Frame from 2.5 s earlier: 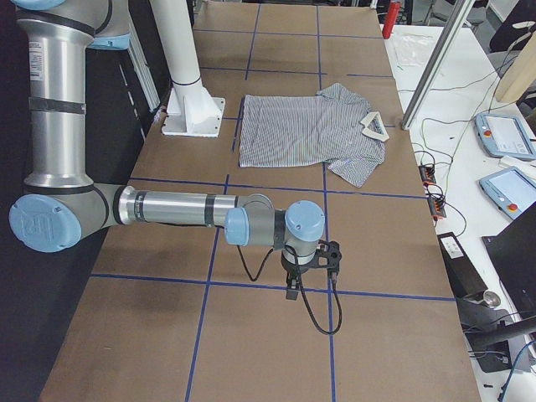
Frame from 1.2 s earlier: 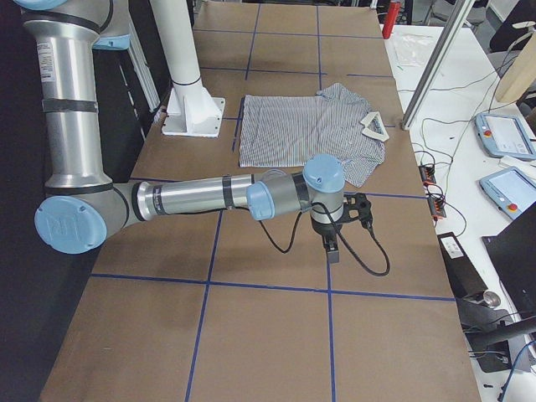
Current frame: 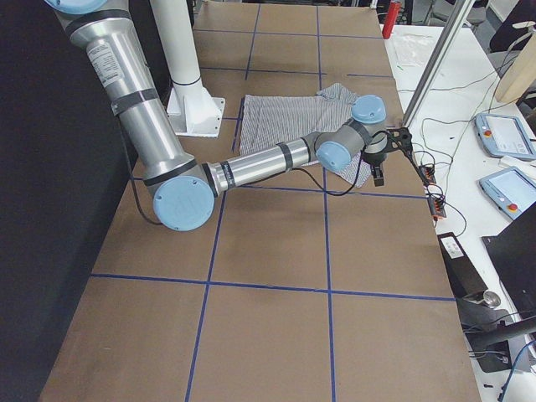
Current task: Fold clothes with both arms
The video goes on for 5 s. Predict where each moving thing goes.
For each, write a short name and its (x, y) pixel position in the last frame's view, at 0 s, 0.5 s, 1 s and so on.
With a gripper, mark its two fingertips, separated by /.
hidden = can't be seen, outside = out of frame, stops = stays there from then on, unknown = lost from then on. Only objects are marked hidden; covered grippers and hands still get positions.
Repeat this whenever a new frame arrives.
robot's right gripper: (376, 165)/(379, 185) (370, 166)/(371, 178) (366, 170)/(367, 181) (363, 174)/(364, 184) (359, 180)/(360, 189) (359, 182)/(360, 189) (360, 184)/(360, 184) (362, 172)/(362, 172) (358, 142)/(358, 142) (358, 134)/(358, 134) (359, 134)/(359, 135)

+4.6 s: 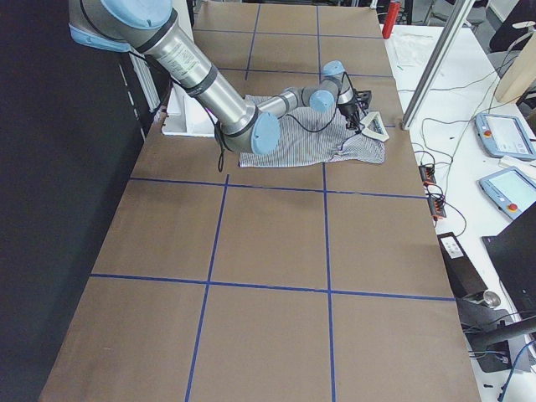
robot's left gripper: outside outside outside (346, 7)/(338, 13) (344, 41)/(341, 46) (342, 65)/(343, 70) (339, 76)/(341, 82) (336, 82)/(337, 87) (336, 83)/(337, 89) stops
robot's right gripper: (359, 134)/(359, 134) (360, 134)/(359, 135) (369, 119)/(368, 130) (382, 130)/(386, 147) (383, 159)/(389, 179) (382, 163)/(389, 184) stops

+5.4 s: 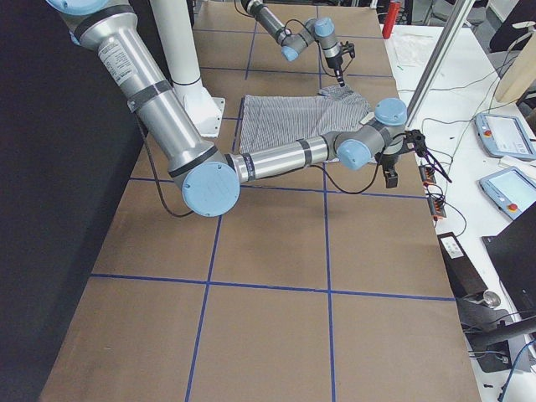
robot's left gripper: (342, 87)/(342, 88) (342, 96)/(342, 96) (342, 103)/(343, 104) (336, 89)/(335, 100) (313, 77)/(310, 86) (278, 82)/(275, 89) (255, 91)/(254, 98) (251, 94)/(250, 99) (249, 96)/(249, 101) stops
robot's right gripper: (382, 165)/(389, 187) (382, 165)/(389, 187) (381, 165)/(387, 186) (372, 146)/(376, 167) (321, 132)/(319, 152) (271, 138)/(264, 156) (261, 137)/(254, 155) stops

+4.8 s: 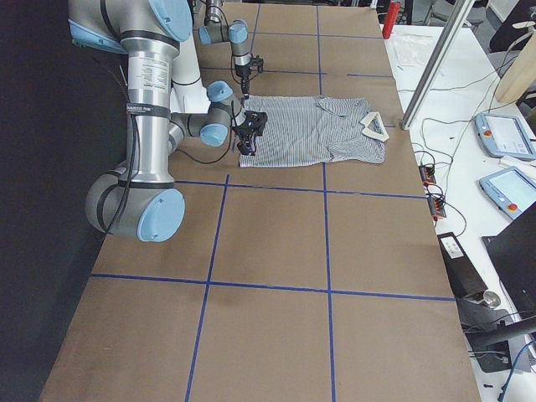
robot's left gripper: (248, 97)/(247, 101) (248, 99)/(248, 99) (248, 98)/(248, 98) (249, 97)/(249, 98) (250, 97)/(250, 97) (251, 97)/(251, 97) (251, 97)/(251, 97) (251, 97)/(251, 97) (252, 95)/(252, 95) (249, 71)/(249, 71) (243, 55)/(243, 55)
robot's right gripper: (260, 137)/(254, 155) (260, 137)/(254, 155) (260, 137)/(254, 155) (256, 149)/(250, 164) (251, 155)/(247, 167) (250, 156)/(246, 167) (249, 158)/(246, 167) (248, 163)/(247, 164) (248, 161)/(248, 161) (244, 144)/(244, 144) (235, 123)/(235, 123)

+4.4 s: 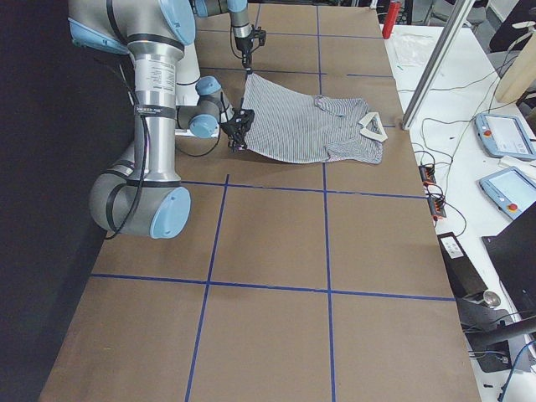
striped polo shirt: (308, 126) (310, 126) (312, 126) (314, 127) (318, 128) stops
robot's left gripper: (250, 75)/(250, 76) (242, 56)/(242, 56) (261, 55)/(261, 55) (292, 59)/(292, 59) (317, 70)/(317, 70) (335, 81)/(335, 82) (340, 86)/(340, 87) (338, 83)/(337, 89) (322, 77)/(318, 85) (298, 87)/(297, 92) (292, 94)/(292, 96)
robot's right gripper: (246, 148)/(245, 148) (236, 125)/(235, 125) (253, 115)/(252, 115) (297, 114)/(297, 114) (334, 127)/(334, 127) (351, 144)/(351, 144) (348, 152)/(348, 152) (352, 150)/(350, 159) (362, 148)/(362, 163) stops

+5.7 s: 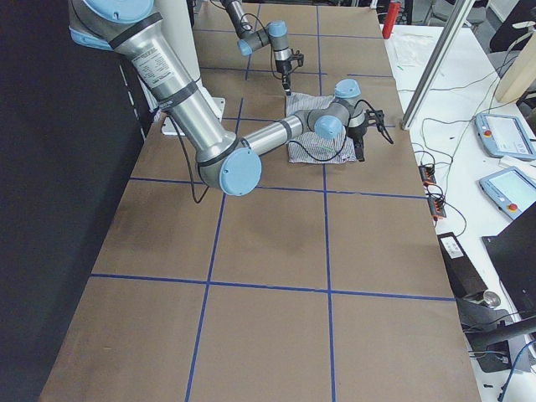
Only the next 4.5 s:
striped polo shirt: (321, 128) (325, 118) (330, 109) (335, 103) stops
robot's left gripper: (289, 97)/(289, 97) (298, 90)/(298, 90) (334, 73)/(334, 73) (361, 70)/(361, 70) (369, 54)/(367, 63) (368, 49)/(365, 61) stops
robot's right gripper: (361, 145)/(362, 161) (361, 145)/(362, 161) (361, 145)/(362, 161) (361, 143)/(362, 160) (358, 125)/(355, 140) (347, 113)/(343, 123) (332, 116)/(327, 127) (327, 121)/(322, 130) (324, 123)/(320, 131) (318, 125)/(314, 132)

